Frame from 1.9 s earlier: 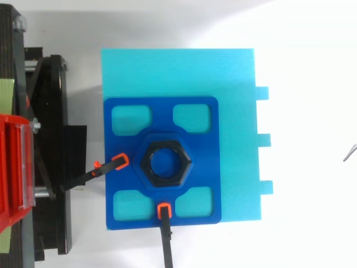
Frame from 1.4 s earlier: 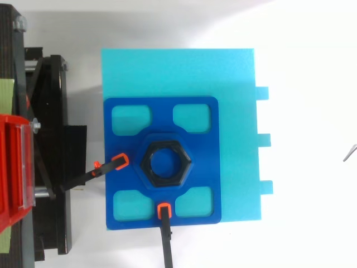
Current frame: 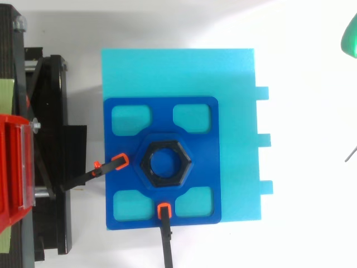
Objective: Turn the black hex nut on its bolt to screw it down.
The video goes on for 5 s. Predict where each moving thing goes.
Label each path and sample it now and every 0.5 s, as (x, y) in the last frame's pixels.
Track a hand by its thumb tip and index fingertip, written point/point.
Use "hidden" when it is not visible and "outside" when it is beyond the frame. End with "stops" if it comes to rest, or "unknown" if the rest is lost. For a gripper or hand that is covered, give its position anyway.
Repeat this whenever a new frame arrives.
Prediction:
five-fingered robot hand: (356, 162)/(353, 55) (356, 193)/(264, 83) (332, 221)/(214, 127) (247, 247)/(156, 167) (225, 255)/(140, 195) (203, 264)/(124, 222) (184, 267)/(111, 234) (171, 267)/(107, 234) (173, 267)/(115, 242) (174, 267)/(120, 240) (168, 267)/(115, 230)

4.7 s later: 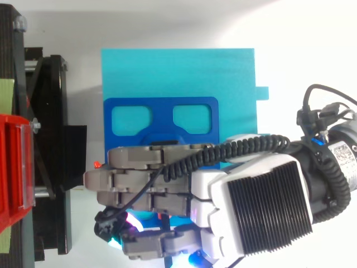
five-fingered robot hand: (172, 267)/(120, 234) (166, 267)/(112, 228) (168, 267)/(114, 220) (173, 265)/(119, 211) (172, 261)/(123, 208) (174, 250)/(129, 194) (176, 239)/(131, 183) (179, 225)/(132, 171) (182, 212)/(134, 158) (191, 208)/(138, 148) (198, 209)/(139, 144)

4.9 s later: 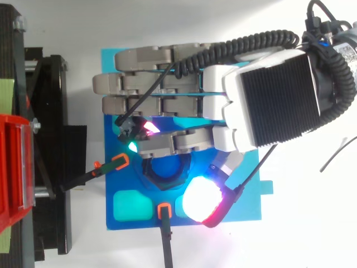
five-fingered robot hand: (199, 205)/(141, 140) (196, 228)/(129, 162) (190, 267)/(123, 208) (178, 265)/(120, 205) (173, 256)/(120, 193) (171, 251)/(119, 188) (169, 253)/(117, 191) (167, 254)/(115, 194) (171, 261)/(118, 203) (175, 262)/(121, 206) (178, 251)/(123, 195)

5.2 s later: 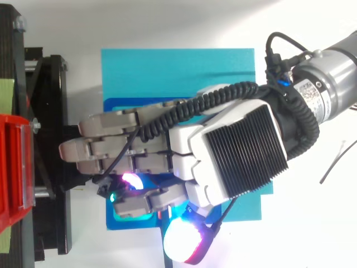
five-fingered robot hand: (180, 247)/(124, 191) (190, 227)/(128, 172) (196, 205)/(132, 150) (205, 192)/(139, 136) (209, 224)/(138, 167) (197, 254)/(127, 199) (198, 247)/(129, 194) (198, 239)/(132, 189) (198, 227)/(133, 180) (200, 211)/(133, 165) (206, 198)/(138, 153)

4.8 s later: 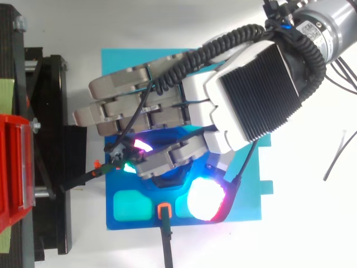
five-fingered robot hand: (203, 204)/(136, 159) (209, 199)/(136, 153) (205, 234)/(119, 187) (192, 267)/(105, 224) (184, 267)/(109, 223) (187, 264)/(116, 210) (189, 257)/(119, 202) (189, 250)/(120, 198) (188, 243)/(121, 194) (189, 232)/(123, 187) (195, 208)/(128, 165)

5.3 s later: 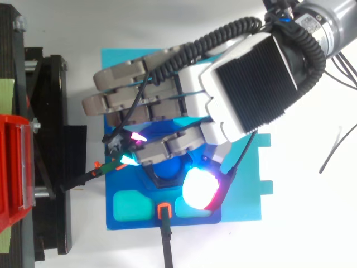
five-fingered robot hand: (198, 194)/(132, 151) (204, 171)/(133, 127) (202, 214)/(131, 171) (201, 261)/(130, 221) (202, 261)/(132, 222) (205, 252)/(134, 214) (211, 237)/(140, 199) (213, 220)/(142, 183) (214, 203)/(144, 166) (222, 190)/(148, 153) (232, 184)/(155, 149)

